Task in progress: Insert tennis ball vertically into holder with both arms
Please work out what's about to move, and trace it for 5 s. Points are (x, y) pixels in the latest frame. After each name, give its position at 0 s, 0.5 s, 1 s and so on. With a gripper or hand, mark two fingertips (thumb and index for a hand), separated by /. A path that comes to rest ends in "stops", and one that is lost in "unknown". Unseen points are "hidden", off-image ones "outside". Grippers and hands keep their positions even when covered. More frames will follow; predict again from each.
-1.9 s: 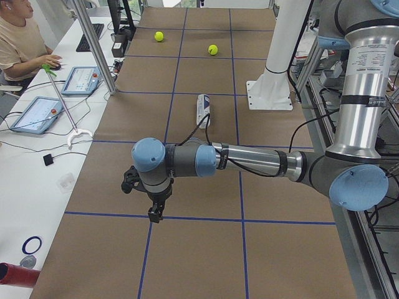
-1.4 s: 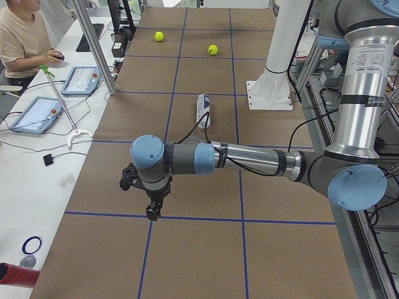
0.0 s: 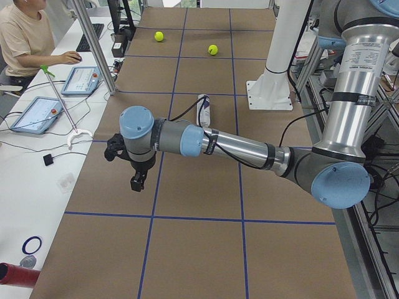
hand on the left: (74, 54)/(82, 57) (78, 27)/(83, 29) (85, 25)/(89, 26) (91, 26)/(97, 27) (95, 26)/(101, 27) outside outside outside outside outside outside
robot's left gripper: (142, 188)/(151, 166) (129, 143)/(144, 130) (137, 104)/(154, 96) (162, 92)/(178, 89) (182, 93)/(197, 94) (193, 96)/(208, 97) (197, 97)/(212, 98) (199, 98)/(213, 99) (201, 100)/(215, 100) stops

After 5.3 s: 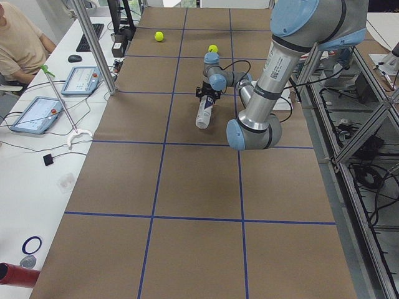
clear tennis ball can: (204, 111) (203, 108) (201, 101) (197, 86) (194, 72) (190, 63) (185, 68) (179, 73) stops
hand on the left: outside outside outside outside outside (27, 74)/(30, 77) (17, 70)/(17, 71) (7, 66)/(4, 65) stops
robot's left gripper: (201, 102)/(214, 103) (201, 102)/(213, 103) (198, 89)/(209, 91) (194, 65)/(206, 66) (192, 47)/(204, 46) (183, 41)/(195, 38) (171, 48)/(182, 44) (170, 59)/(181, 55) stops
robot's right gripper: (199, 4)/outside (199, 4)/outside (199, 4)/outside (199, 4)/outside (199, 4)/outside (198, 3)/outside (195, 6)/(194, 1) (194, 15)/(195, 10) (199, 28)/(201, 23) (208, 41)/(210, 34) (214, 49)/(215, 42)

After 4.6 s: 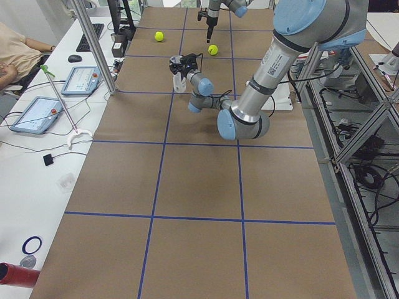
clear tennis ball can: (179, 75) (179, 75) (180, 75) (182, 77) (184, 78) stops
yellow tennis ball: (213, 50) (213, 50) (212, 50) (207, 46) (202, 42) (196, 39) (188, 38) (181, 38) (181, 45) (180, 52) (181, 59)
hand on the left: (5, 66)/(1, 65) (5, 66)/(1, 65) (6, 66)/(2, 65) (16, 70)/(15, 71) (25, 75)/(27, 78) outside outside outside outside outside outside
robot's left gripper: (171, 61)/(182, 57) (171, 61)/(182, 56) (172, 61)/(182, 56) (173, 62)/(184, 57) (177, 65)/(187, 61) stops
robot's right gripper: (209, 42)/(211, 36) (214, 50)/(215, 43) (215, 53)/(215, 45) (215, 52)/(215, 47) (208, 45)/(209, 41) (195, 40)/(197, 36) (190, 37)/(192, 33) (183, 41)/(186, 37) (177, 52)/(181, 47) (180, 57)/(183, 52) (180, 58)/(185, 50)

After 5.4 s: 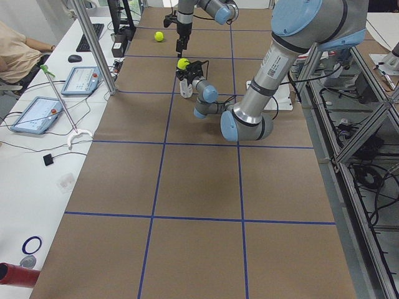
yellow tennis ball: (183, 64) (185, 78) (187, 92) stops
yellow tennis ball: (159, 36) (159, 36) (159, 36) (159, 36) (159, 36) (159, 36) (158, 35) (157, 35) (160, 35) (167, 34) (174, 34)
robot's right gripper: (180, 57)/(185, 50) (175, 48)/(178, 40) (167, 30)/(167, 23) (165, 28)/(164, 21) (163, 26)/(162, 19) (163, 32)/(161, 25) (162, 39)/(160, 31) (162, 39)/(161, 33) (157, 37)/(157, 32) (159, 34)/(160, 31) (173, 35)/(175, 33)

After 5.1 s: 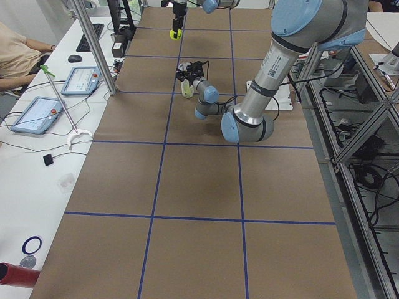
yellow tennis ball: (176, 34) (179, 45) (182, 57) (185, 69) (186, 82) stops
robot's left gripper: (177, 69)/(190, 63) (177, 69)/(190, 63) (177, 69)/(190, 63) (177, 69)/(190, 63) (177, 68)/(190, 63) (178, 64)/(190, 59) (175, 59)/(188, 53) (163, 67)/(177, 62) (142, 85)/(158, 80) (120, 111)/(138, 103) (101, 135)/(122, 125)
robot's right gripper: (176, 38)/(179, 35) (184, 49)/(187, 45) (184, 56)/(187, 52) (182, 55)/(188, 49) (183, 55)/(188, 49) (180, 52)/(184, 46) (170, 33)/(172, 26) (170, 14)/(170, 8) (176, 6)/outside (186, 5)/outside (188, 5)/outside

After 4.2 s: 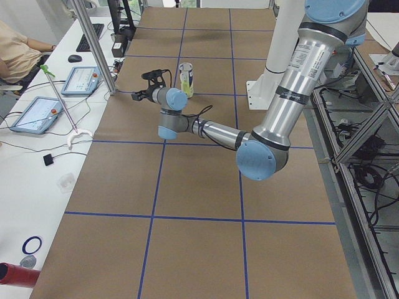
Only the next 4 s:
robot's left gripper: (134, 93)/(150, 88) (114, 117)/(132, 108) (102, 146)/(122, 136) (124, 177)/(139, 160) (160, 211)/(168, 190) (168, 219)/(174, 197) (167, 220)/(174, 198) stops
robot's right gripper: (179, 6)/(178, 0) (187, 5)/outside (188, 5)/outside stops

